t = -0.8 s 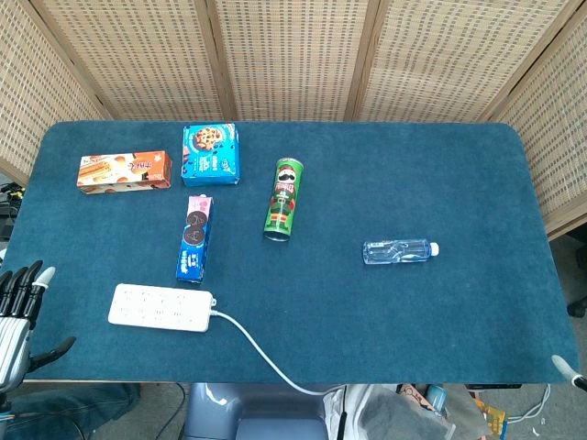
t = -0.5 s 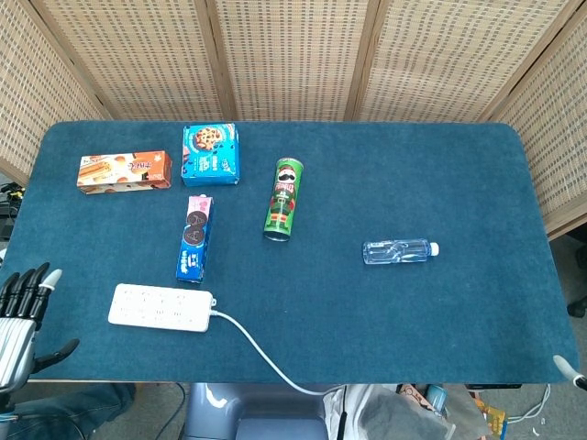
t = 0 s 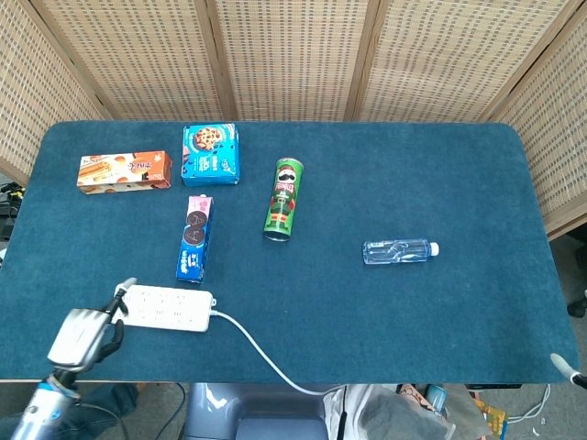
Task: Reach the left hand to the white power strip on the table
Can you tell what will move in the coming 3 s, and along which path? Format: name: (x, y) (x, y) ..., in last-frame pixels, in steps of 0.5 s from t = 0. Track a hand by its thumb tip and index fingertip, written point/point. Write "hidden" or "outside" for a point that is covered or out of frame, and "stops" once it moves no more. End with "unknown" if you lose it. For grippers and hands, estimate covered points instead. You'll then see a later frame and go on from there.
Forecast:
left robot hand: (120, 322)/(134, 280) (159, 329)/(177, 296) (176, 334)/(196, 307) (176, 337)/(195, 311) (175, 338)/(194, 311) (169, 330)/(189, 302) (160, 318)/(181, 290)

